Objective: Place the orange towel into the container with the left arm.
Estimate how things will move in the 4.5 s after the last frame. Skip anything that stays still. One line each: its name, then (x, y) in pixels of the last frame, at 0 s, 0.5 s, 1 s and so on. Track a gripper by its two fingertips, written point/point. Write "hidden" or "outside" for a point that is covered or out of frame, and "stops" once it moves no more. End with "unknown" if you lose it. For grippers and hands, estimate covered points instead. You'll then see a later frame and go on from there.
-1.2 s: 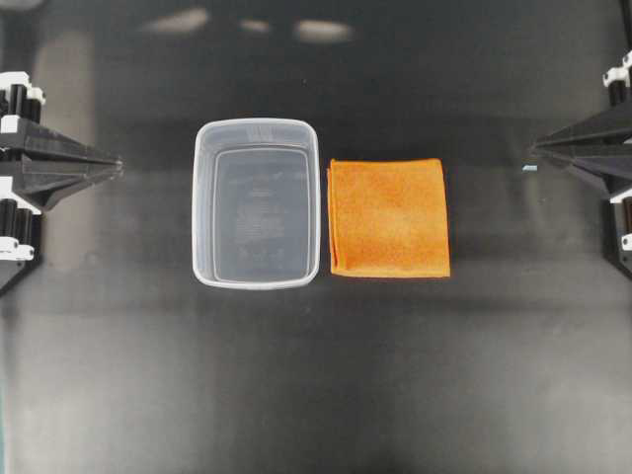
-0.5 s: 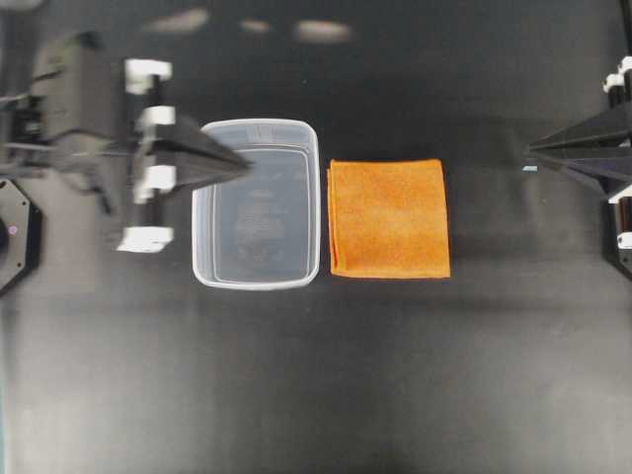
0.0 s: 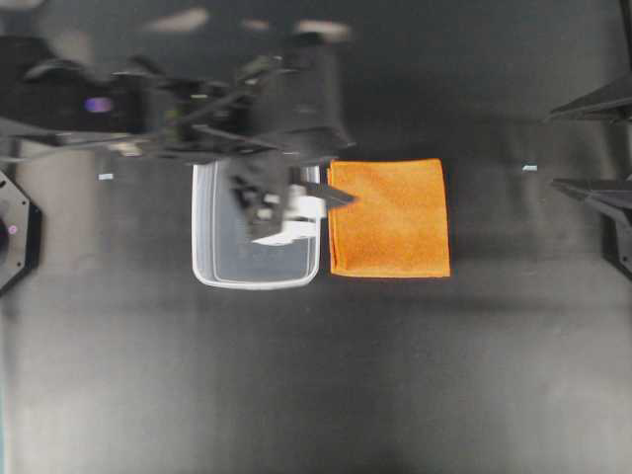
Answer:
orange towel: (389, 218) (389, 218) (389, 218) (388, 229) (389, 229) (349, 202) (303, 194) (264, 194) (263, 200) (261, 207)
robot's left gripper: (351, 134)/(356, 202) (405, 154)/(402, 225) (400, 187)/(396, 250) (389, 198)/(384, 253) (386, 226)/(385, 236) (368, 182)/(367, 194) (269, 191)/(268, 202) (257, 184)/(255, 195) (255, 155)/(248, 224) (252, 136)/(245, 212)
robot's right gripper: (562, 193)/(556, 109) (581, 188)/(574, 103) (598, 181)/(590, 92) (612, 175)/(603, 85) (623, 173)/(613, 81) outside/(622, 79) outside/(621, 79) (630, 172)/(619, 81) (630, 173)/(619, 83) (619, 180)/(607, 92)

